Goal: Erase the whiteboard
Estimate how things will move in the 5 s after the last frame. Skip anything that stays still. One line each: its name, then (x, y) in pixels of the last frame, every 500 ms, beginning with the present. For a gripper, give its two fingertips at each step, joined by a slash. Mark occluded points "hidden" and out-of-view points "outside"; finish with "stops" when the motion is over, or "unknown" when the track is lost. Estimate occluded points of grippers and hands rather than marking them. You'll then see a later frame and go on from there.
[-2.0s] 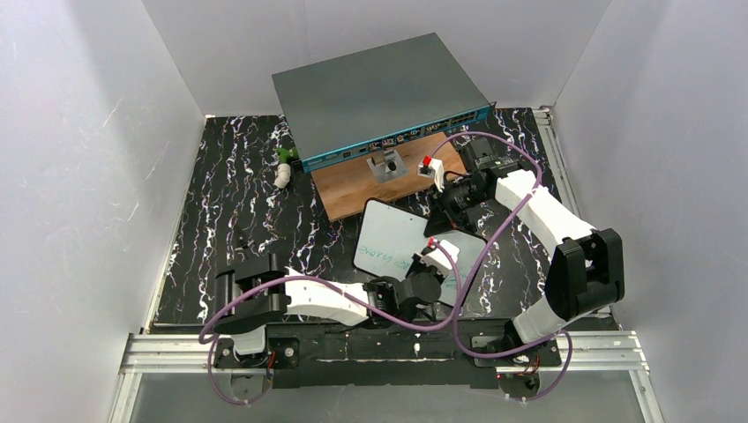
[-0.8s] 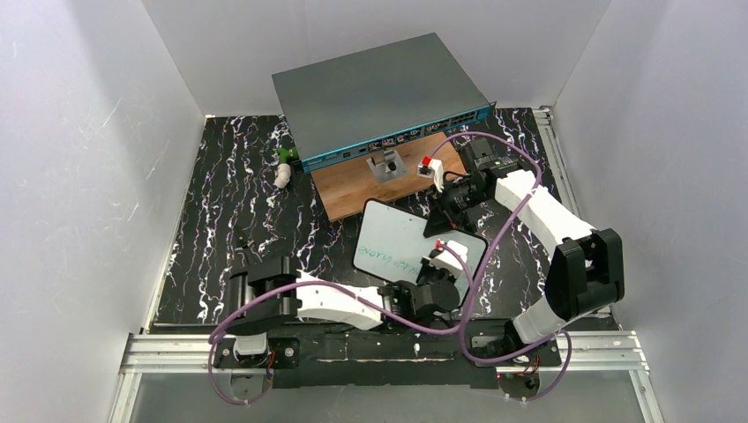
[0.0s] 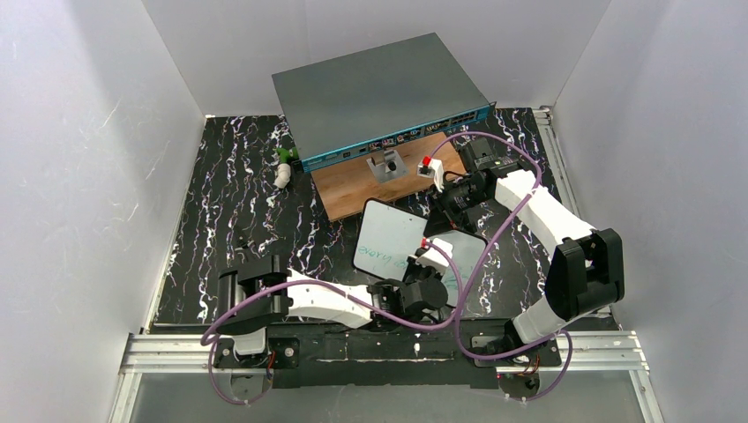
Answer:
robot's left gripper: (430, 257)/(433, 259) (451, 264)/(455, 266) (437, 259)/(441, 260) (454, 264)/(458, 266) (437, 258)/(440, 259) (463, 263)/(466, 265) (425, 254)/(429, 255) (438, 262)/(442, 263) (441, 271)/(444, 272) (409, 250)/(413, 251) (463, 272)/(466, 274)

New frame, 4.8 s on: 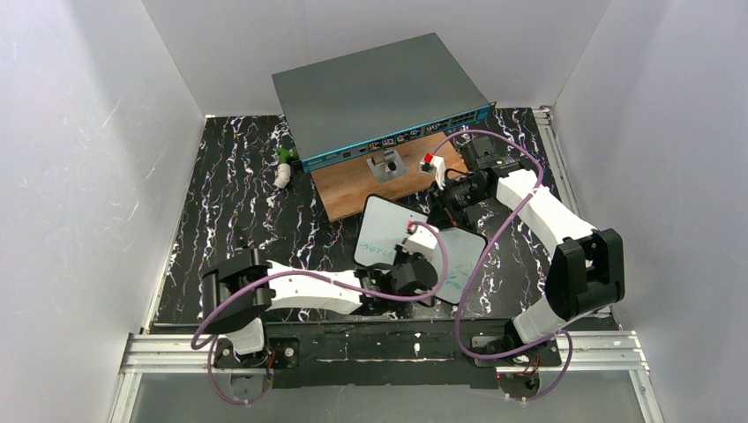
small whiteboard: (421, 250) (421, 251) (421, 251) (421, 250) (417, 254) (410, 258) (404, 258) (402, 257) stops
robot's left gripper: (418, 256)/(422, 257) (466, 271)/(469, 273) (454, 285)/(457, 288) (451, 274)/(453, 277) (459, 266)/(461, 269) (439, 264)/(442, 266) (435, 272)/(439, 274) (438, 273)/(442, 275) (434, 298)/(438, 300) (430, 264)/(434, 266) (437, 290)/(440, 292)
robot's right gripper: (424, 230)/(424, 229) (424, 231)/(424, 230) (424, 231)/(424, 230) (423, 229)/(423, 228) (423, 228)/(423, 228) (418, 235)/(419, 235) (413, 236)/(414, 236) (410, 233)/(410, 233) stops

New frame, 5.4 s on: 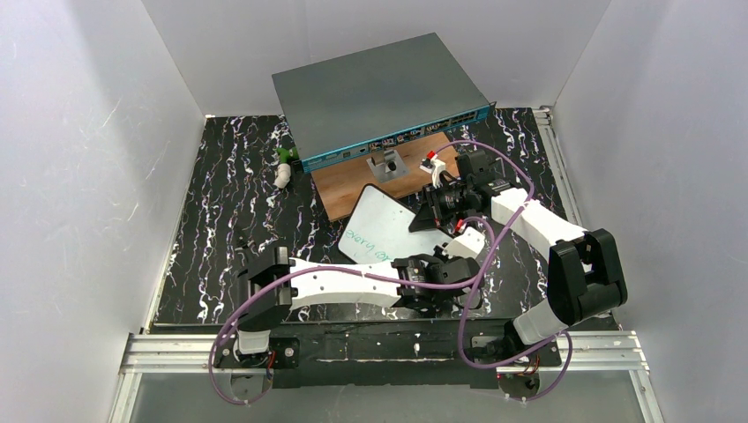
small whiteboard: (402, 250) (402, 250) (403, 247) (403, 244) (404, 244) (404, 245) (406, 249) (414, 259) (419, 260) stops
robot's left gripper: (443, 270)/(446, 272) (436, 295)/(439, 297) (434, 288)/(437, 291) (426, 267)/(429, 269) (406, 256)/(410, 258) (423, 280)/(427, 282) (408, 273)/(411, 275) (346, 266)/(349, 267) (352, 251)/(355, 252) (361, 254)/(364, 255) (358, 255)/(362, 256)
robot's right gripper: (409, 227)/(410, 227) (410, 227)/(410, 227) (410, 225)/(410, 225) (410, 221)/(411, 221) (410, 225)/(410, 225) (411, 225)/(412, 225) (413, 230)/(413, 230) (418, 239)/(419, 238) stops

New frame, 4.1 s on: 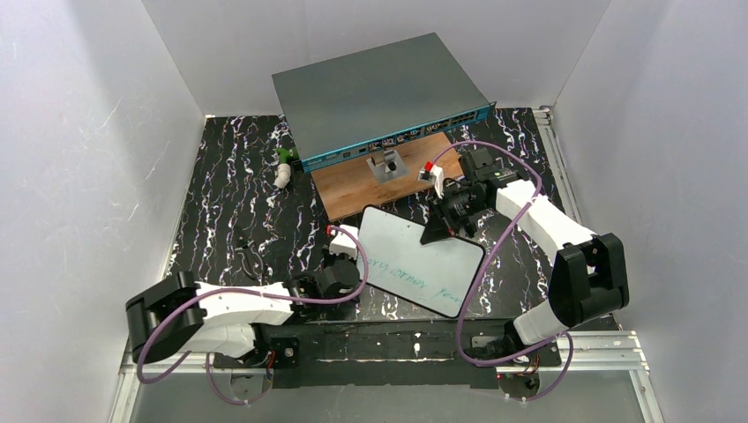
robot's left gripper: (350, 252)/(354, 252) (359, 253)/(362, 254) (363, 257)/(366, 258) (358, 254)/(361, 255) (364, 254)/(368, 255) (363, 242)/(366, 243) (369, 247)/(373, 248) (360, 239)/(363, 240) (375, 246)/(378, 247) (362, 238)/(366, 239) (383, 248)/(386, 249)

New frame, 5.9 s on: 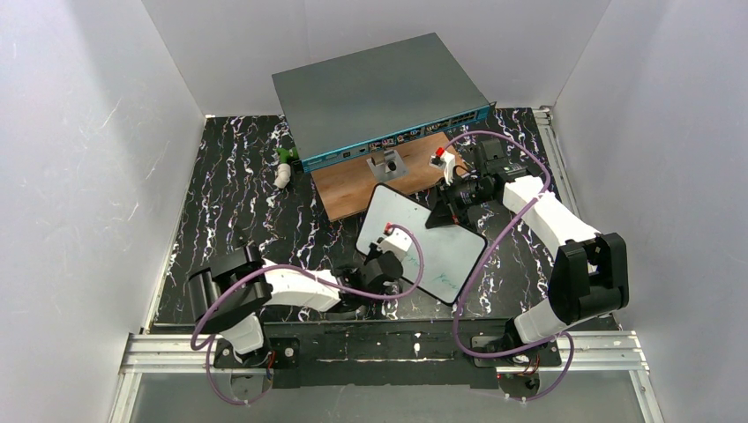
yellow and black eraser: hidden hidden hidden (411, 236) hidden hidden hidden hidden (369, 250) (373, 243) hidden
robot's left gripper: (387, 253)/(390, 254) (370, 249)/(373, 250) (384, 249)/(387, 251) (406, 239)/(409, 241) (370, 263)/(373, 264) (353, 255)/(356, 256) (352, 255)/(355, 256) (370, 264)/(373, 265) (363, 248)/(366, 249) (372, 251)/(375, 252) (398, 253)/(401, 254)

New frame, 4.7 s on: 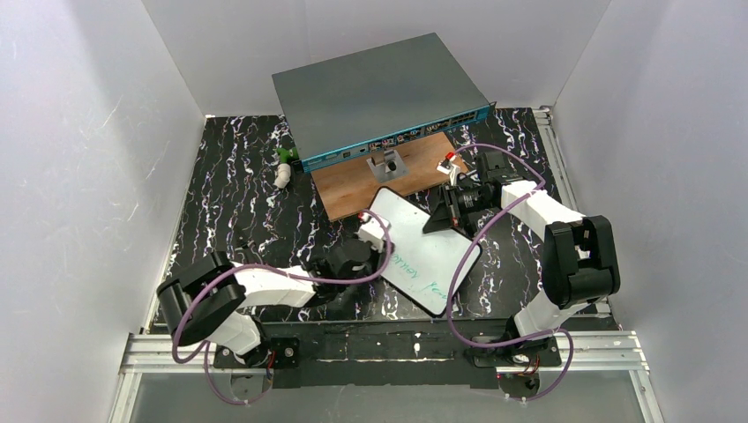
yellow and black eraser: (388, 248) hidden hidden hidden hidden hidden hidden hidden (400, 256) (392, 263) (387, 265)
robot's left gripper: (386, 253)/(389, 254) (390, 250)/(393, 252) (387, 251)/(390, 252) (405, 259)/(408, 261) (392, 250)/(395, 251) (414, 263)/(417, 265) (394, 249)/(397, 250) (431, 272)/(434, 274) (405, 260)/(408, 262) (390, 257)/(393, 258) (386, 271)/(390, 272)

